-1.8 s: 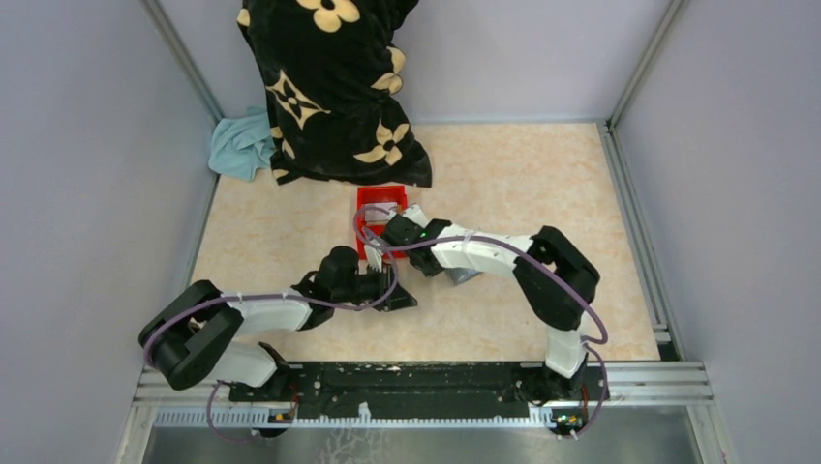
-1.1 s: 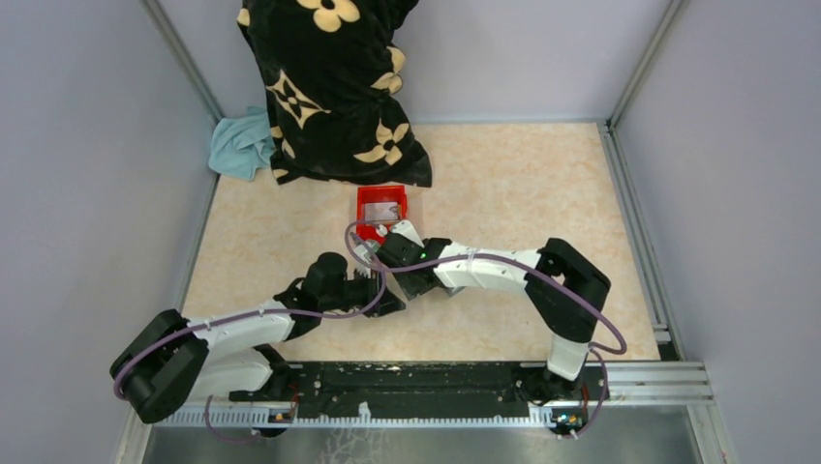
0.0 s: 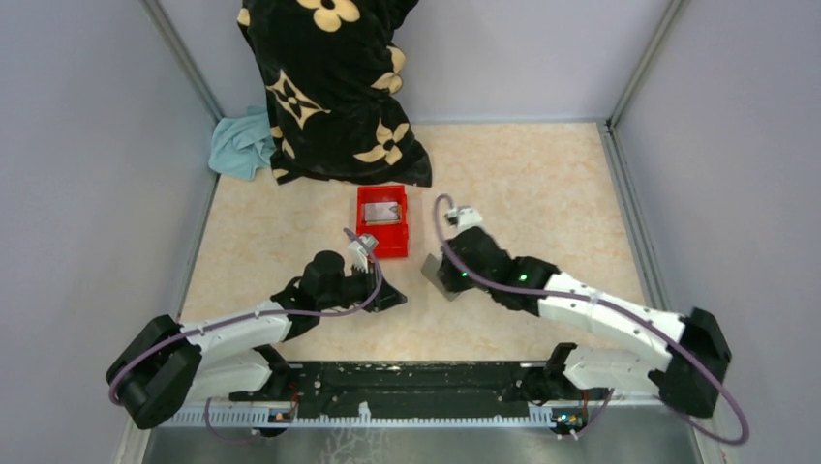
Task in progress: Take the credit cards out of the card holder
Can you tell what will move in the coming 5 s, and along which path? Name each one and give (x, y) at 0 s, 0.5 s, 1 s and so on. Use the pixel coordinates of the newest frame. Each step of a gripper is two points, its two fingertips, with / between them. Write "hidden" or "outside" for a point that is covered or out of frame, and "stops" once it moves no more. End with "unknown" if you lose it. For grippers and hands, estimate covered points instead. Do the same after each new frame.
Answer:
grey card holder: (444, 276) (446, 276) (445, 281) (440, 285) (431, 288) (418, 286) (413, 285) (425, 285) (437, 291) (441, 298) (442, 299)
robot's left gripper: (403, 297)/(406, 298) (419, 257)/(428, 259) (405, 262)/(423, 264) (404, 266)/(419, 267) (400, 269)/(414, 269) (390, 274)/(404, 274) (397, 276)/(405, 278) (409, 277)/(417, 280) (423, 279)/(429, 283) (409, 255)/(409, 255) (426, 286)/(426, 286)
robot's right gripper: (439, 273)/(439, 273) (464, 271)/(464, 271) (434, 292)/(434, 292) (426, 296)/(426, 296) (416, 283)/(416, 283) (403, 277)/(403, 277) (397, 275)/(397, 275) (408, 273)/(408, 273) (425, 279)/(425, 279) (431, 290)/(431, 290) (431, 291)/(431, 291)

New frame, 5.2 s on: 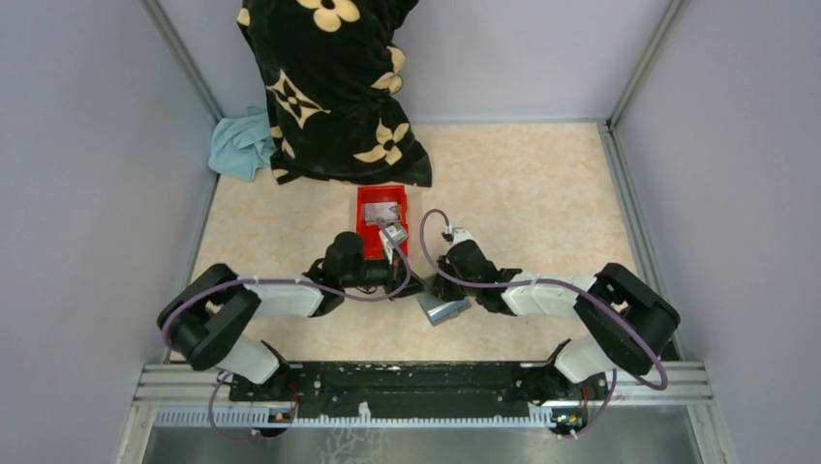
robot's left gripper: (429, 288)/(429, 288) (435, 275)/(435, 275) (437, 284)/(437, 284) (418, 302)/(418, 302) (418, 289)/(418, 289) (433, 278)/(433, 278) (431, 281)/(431, 281) (429, 280)/(429, 280) (421, 287)/(421, 287) stops
robot's right gripper: (431, 291)/(431, 291) (440, 299)/(440, 299) (447, 305)/(447, 305) (449, 288)/(449, 288) (439, 277)/(439, 277) (444, 294)/(444, 294) (440, 304)/(440, 304) (462, 326)/(462, 326) (473, 318)/(473, 318) (460, 302)/(473, 300) (457, 302)/(470, 300)

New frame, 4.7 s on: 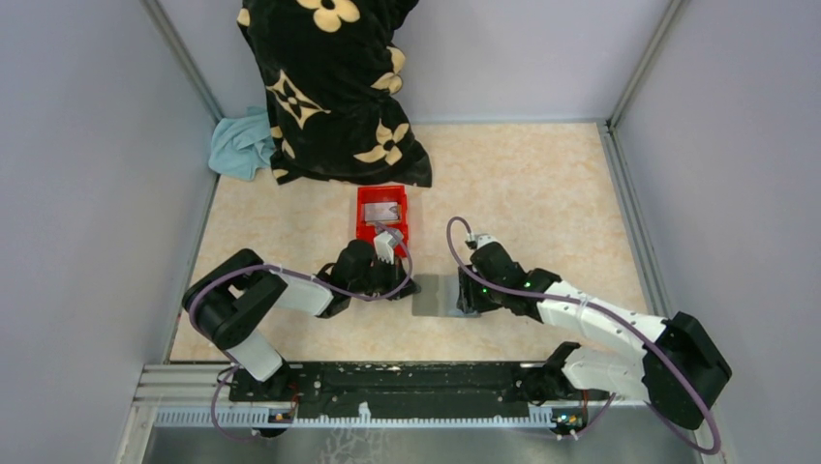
grey card holder: (446, 296) (446, 296) (445, 296) (445, 295) (437, 294) (429, 292) (421, 291) (419, 292) (417, 294) (406, 295) (396, 293)
robot's left gripper: (420, 288)/(420, 288) (420, 288)/(420, 288) (420, 289)/(420, 289) (421, 288)/(421, 288) (419, 294)/(419, 294) (419, 294)/(419, 294) (416, 299)/(416, 299) (415, 303)/(415, 303) (416, 304)/(416, 304) (404, 307)/(404, 307) (389, 308)/(389, 308)
robot's right gripper: (459, 304)/(473, 301) (455, 303)/(475, 299) (456, 305)/(475, 302) (454, 296)/(473, 292) (453, 301)/(471, 297) (439, 301)/(455, 298) (428, 298)/(444, 295) (419, 296)/(433, 293) (404, 298)/(417, 294) (404, 306)/(412, 304) (390, 306)/(400, 302)

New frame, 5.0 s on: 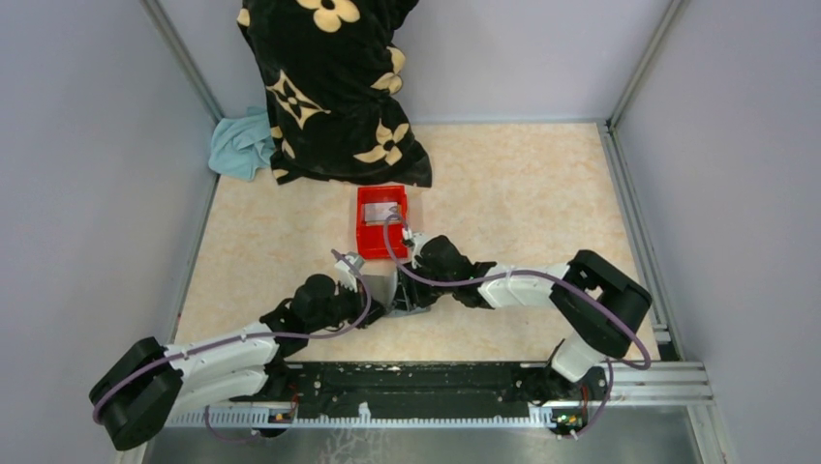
robot's left gripper: (389, 308)/(389, 308) (375, 305)/(375, 305) (369, 294)/(369, 294) (369, 291)/(369, 291) (374, 296)/(374, 296) (379, 296)/(379, 296) (379, 279)/(379, 279) (376, 284)/(376, 284) (384, 291)/(384, 291) stops
robot's right gripper: (391, 306)/(401, 302) (374, 300)/(384, 296) (368, 300)/(379, 295) (354, 287)/(365, 282) (357, 275)/(367, 271) (392, 289)/(395, 287) (381, 302)/(384, 300) (381, 294)/(384, 292) (409, 288)/(411, 287) (415, 286)/(426, 283) (424, 280)/(434, 278)

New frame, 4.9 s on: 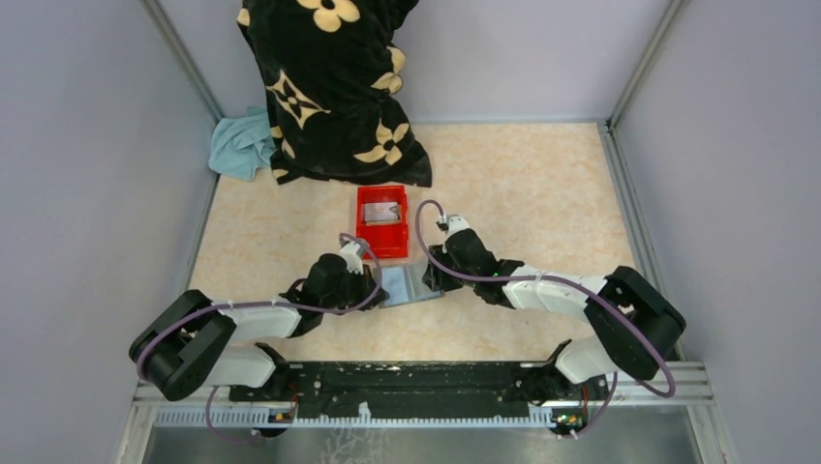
robot's right gripper: (424, 279)/(434, 276) (423, 283)/(433, 280) (419, 285)/(428, 282) (414, 283)/(423, 281) (402, 279)/(411, 276) (388, 287)/(396, 284) (381, 291)/(391, 286) (389, 283)/(399, 279) stops

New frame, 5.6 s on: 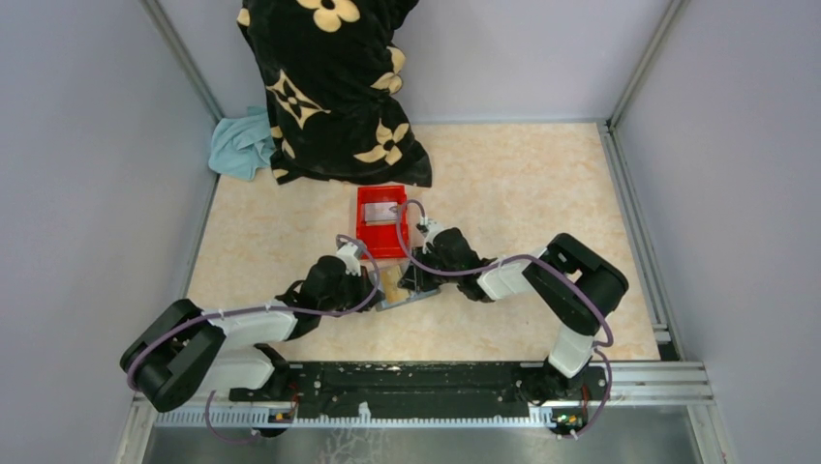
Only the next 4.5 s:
grey card holder: (407, 283) (408, 279) (421, 271) (421, 278) stops
gold credit card: (395, 285) (402, 279) (417, 269) (414, 277) stops
robot's left gripper: (384, 296)/(384, 296) (385, 295)/(385, 295) (387, 296)/(387, 296) (386, 298)/(386, 298) (391, 294)/(391, 294) (398, 297)/(398, 297) stops
robot's right gripper: (398, 284)/(400, 284) (406, 277)/(406, 277) (421, 267)/(421, 267) (423, 275)/(423, 275) (418, 282)/(418, 282) (414, 284)/(414, 284) (415, 284)/(419, 284) (416, 283)/(420, 282) (416, 285)/(421, 284) (407, 285)/(412, 285)

